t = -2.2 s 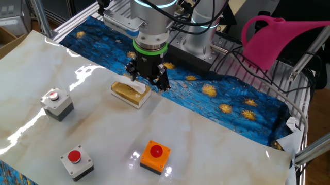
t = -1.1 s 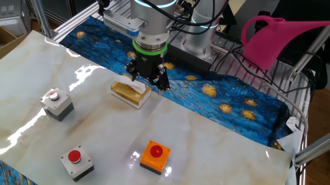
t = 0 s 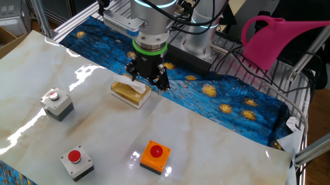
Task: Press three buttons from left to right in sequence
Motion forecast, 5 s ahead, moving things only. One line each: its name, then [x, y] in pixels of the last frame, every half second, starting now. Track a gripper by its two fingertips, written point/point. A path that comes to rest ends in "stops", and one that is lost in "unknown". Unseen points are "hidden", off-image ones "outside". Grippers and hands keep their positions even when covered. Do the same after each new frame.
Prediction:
gripper: [160, 93]/[135, 80] [158, 94]/[137, 81] [151, 93]/[143, 86] [147, 90]/[147, 90] stops

